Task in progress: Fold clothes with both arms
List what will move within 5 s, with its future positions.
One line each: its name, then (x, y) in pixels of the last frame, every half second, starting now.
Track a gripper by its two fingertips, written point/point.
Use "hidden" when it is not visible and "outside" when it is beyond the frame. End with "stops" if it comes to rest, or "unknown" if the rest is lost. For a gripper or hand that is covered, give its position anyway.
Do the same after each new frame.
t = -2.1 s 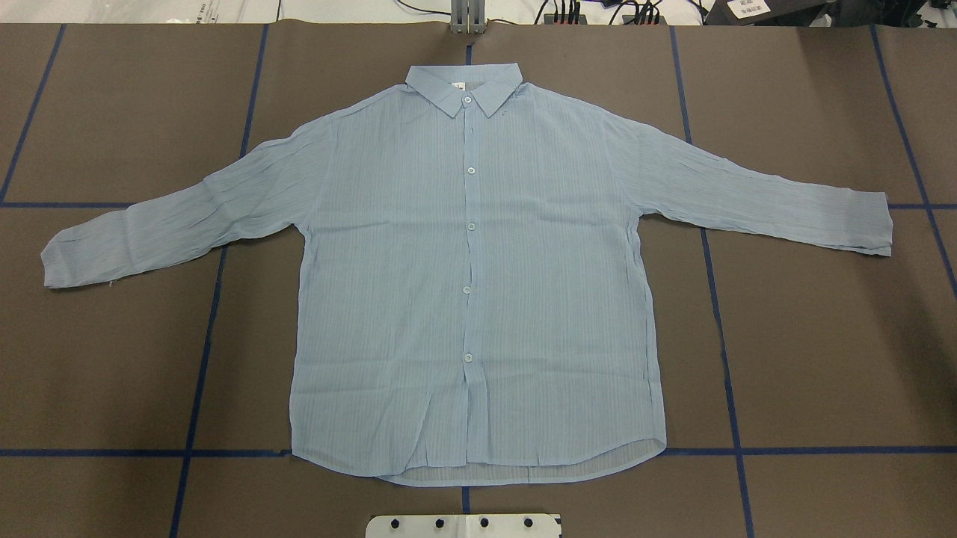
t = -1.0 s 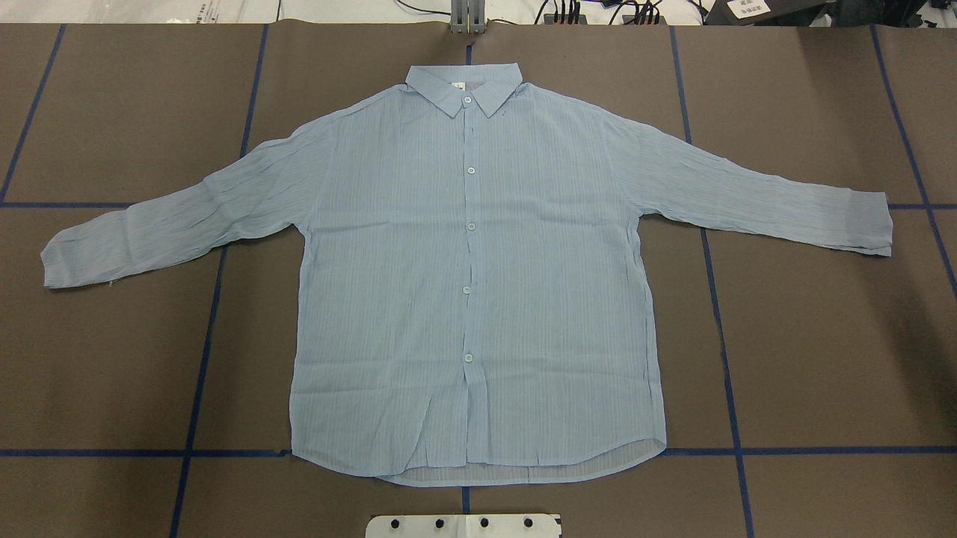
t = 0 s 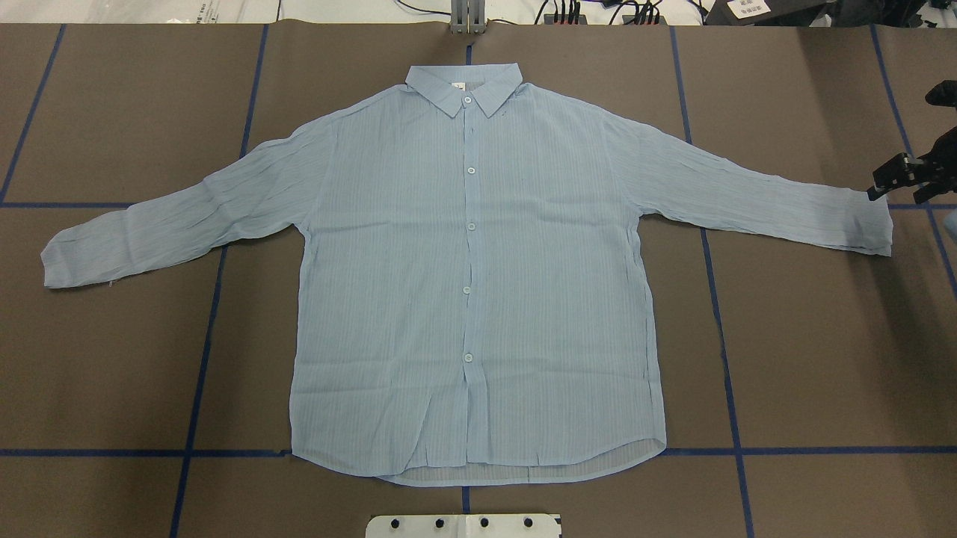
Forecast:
light blue button-up shirt: (470, 271) (470, 271) (470, 271) (469, 271) (468, 271) (461, 272) (454, 274) stops
robot's right gripper: (873, 196)/(916, 199) (865, 198)/(906, 200) (868, 202)/(898, 204) (860, 196)/(861, 196) (819, 177)/(819, 177) (680, 175)/(681, 176) (529, 130)/(529, 130) (456, 130)/(457, 131) (427, 145)/(427, 145) (405, 156)/(406, 157) (368, 152)/(396, 184)

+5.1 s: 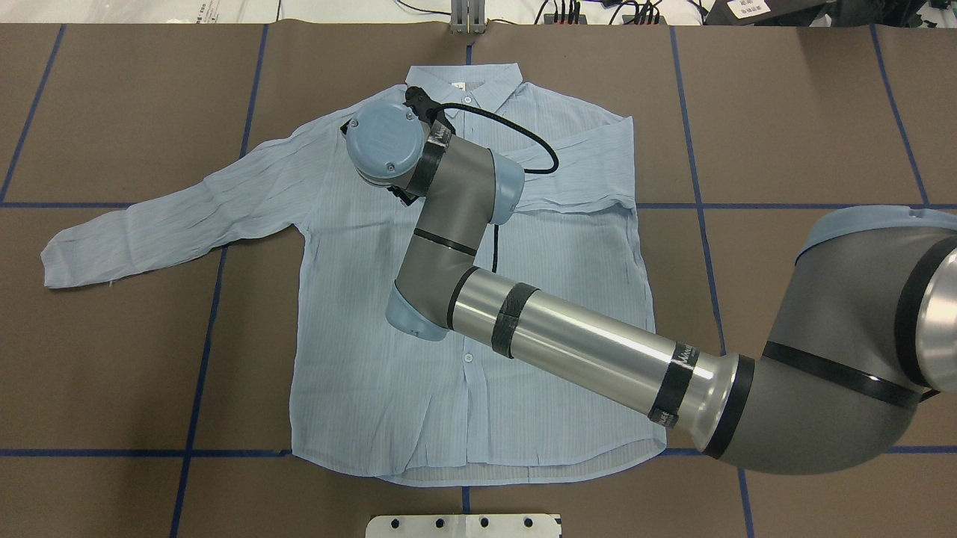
robot's left gripper: outside outside outside (6, 203)/(48, 211) (2, 215)/(47, 224) (20, 229)/(60, 238) (43, 248)/(78, 257) (45, 253)/(76, 261) (61, 257)/(70, 260) (90, 232)/(90, 232) (187, 188)/(187, 188)
robot's right gripper: (367, 152)/(397, 186) (378, 138)/(415, 179) (443, 117)/(482, 157) (471, 114)/(511, 152) (475, 115)/(514, 152) (477, 117)/(517, 154) (478, 120)/(518, 157) (479, 122)/(518, 158) (477, 126)/(517, 162) (475, 132)/(515, 167) (508, 135)/(549, 167)

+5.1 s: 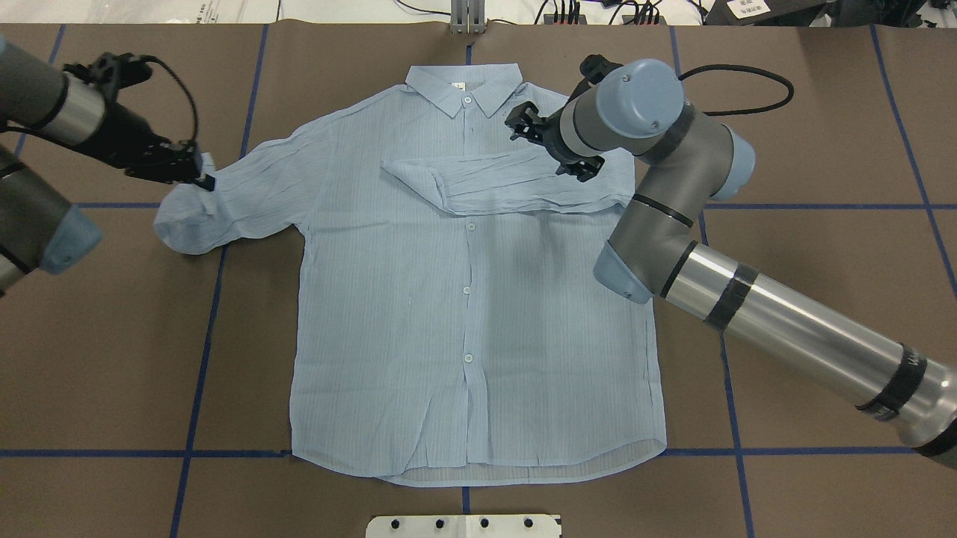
light blue button-up shirt: (456, 276) (463, 279) (469, 282) stops
robot's left gripper: (208, 186)/(208, 186) (354, 170)/(355, 169) (439, 136)/(439, 136) (490, 158)/(490, 157) (519, 170)/(520, 170) (545, 193)/(558, 188) (534, 203)/(578, 189) (474, 219)/(513, 207) (397, 248)/(432, 238) (371, 239)/(406, 231) (358, 241)/(393, 234)
robot's right gripper: (516, 136)/(557, 168) (579, 139)/(619, 168) (597, 145)/(637, 172) (607, 146)/(648, 172) (647, 144)/(688, 167) (658, 143)/(700, 167) (655, 142)/(697, 165) (645, 176)/(685, 204) (664, 254)/(706, 280) (667, 326)/(717, 354) (648, 393)/(695, 421)

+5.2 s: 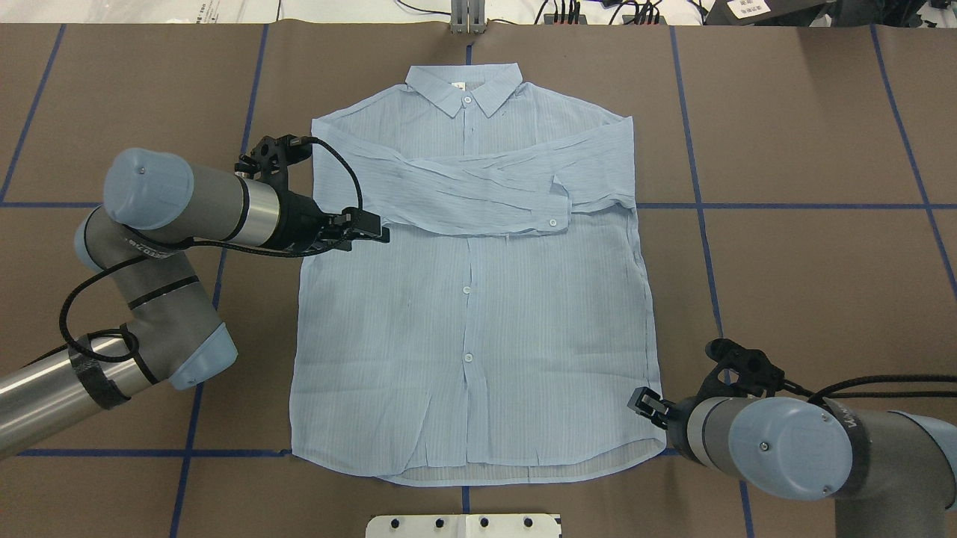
robot's left gripper: (353, 243)/(388, 236) (349, 248)/(385, 240) (347, 249)/(384, 241) (348, 249)/(384, 241) (348, 248)/(384, 240) (310, 262)/(347, 252) (230, 317)/(272, 303) (259, 376)/(303, 358) (290, 419)/(331, 402) (285, 439)/(322, 424) (286, 441)/(315, 428)
robot's right gripper: (643, 406)/(686, 432) (643, 415)/(681, 441) (637, 421)/(671, 444) (643, 420)/(671, 439) (652, 426)/(665, 435) (658, 436)/(658, 436) (657, 431)/(657, 431) stops

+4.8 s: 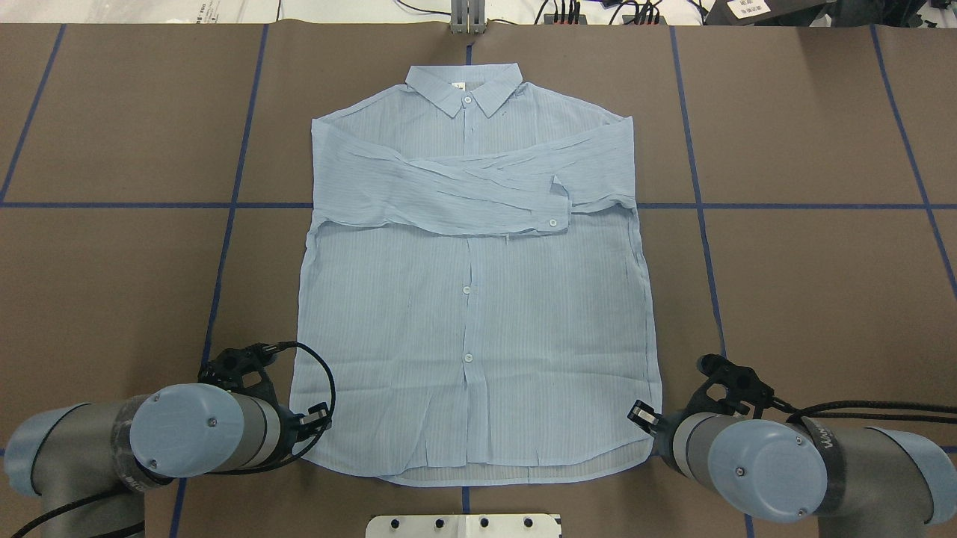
light blue button-up shirt: (474, 285) (474, 285) (474, 285) (479, 278) (477, 235) (473, 202) (473, 193) (472, 183) stops
robot's left gripper: (285, 440)/(318, 426) (292, 443)/(309, 435) (300, 442)/(301, 442) (314, 417)/(315, 417) (305, 272)/(305, 272) (291, 201)/(292, 201) (328, 154)/(328, 154) (316, 123)/(317, 123) stops
robot's right gripper: (655, 429)/(655, 429) (655, 429)/(655, 429) (656, 423)/(656, 423) (676, 375)/(677, 375) (667, 290)/(667, 290) (657, 223)/(657, 224) (651, 160)/(652, 160) (628, 123)/(629, 123) (624, 116)/(624, 116) (631, 123)/(632, 123) (622, 117)/(633, 124)

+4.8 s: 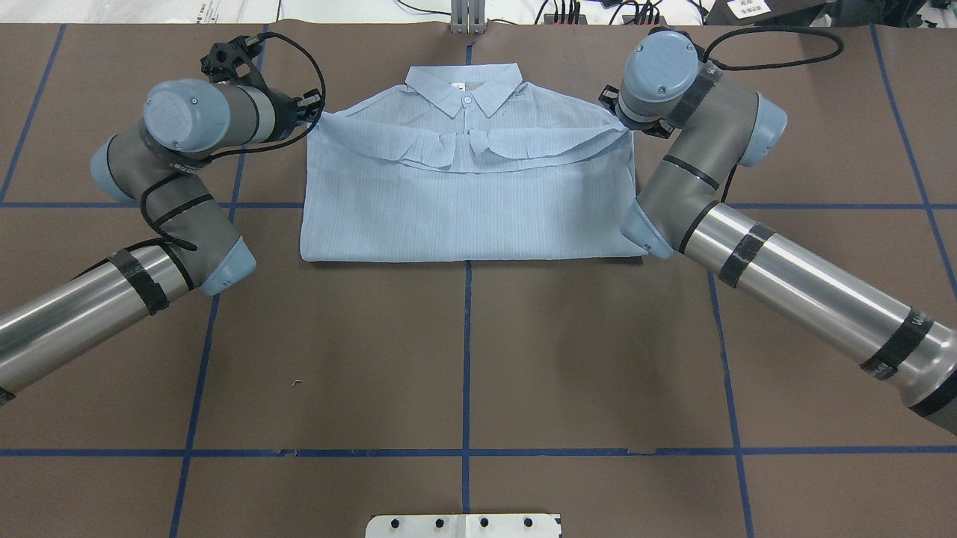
light blue button-up shirt: (470, 176) (470, 176) (470, 176) (470, 176) (470, 176) (470, 176) (471, 176) (515, 251) (563, 332) (565, 348) (567, 364)
robot's left gripper: (314, 116)/(314, 116) (300, 121)/(320, 113) (298, 121)/(323, 112) (297, 121)/(322, 113) (298, 122)/(323, 113) (297, 123)/(322, 115) (294, 126)/(319, 118) (305, 127)/(329, 119) (314, 158)/(337, 148) (324, 242)/(349, 228) (352, 328)/(382, 309)
robot's right gripper: (629, 122)/(632, 123) (613, 113)/(645, 133) (636, 178)/(678, 211) (623, 224)/(659, 259) (626, 241)/(653, 266) (635, 249)/(643, 257) (647, 257)/(647, 257) (664, 383)/(665, 383) outside outside (617, 419)/(667, 460)

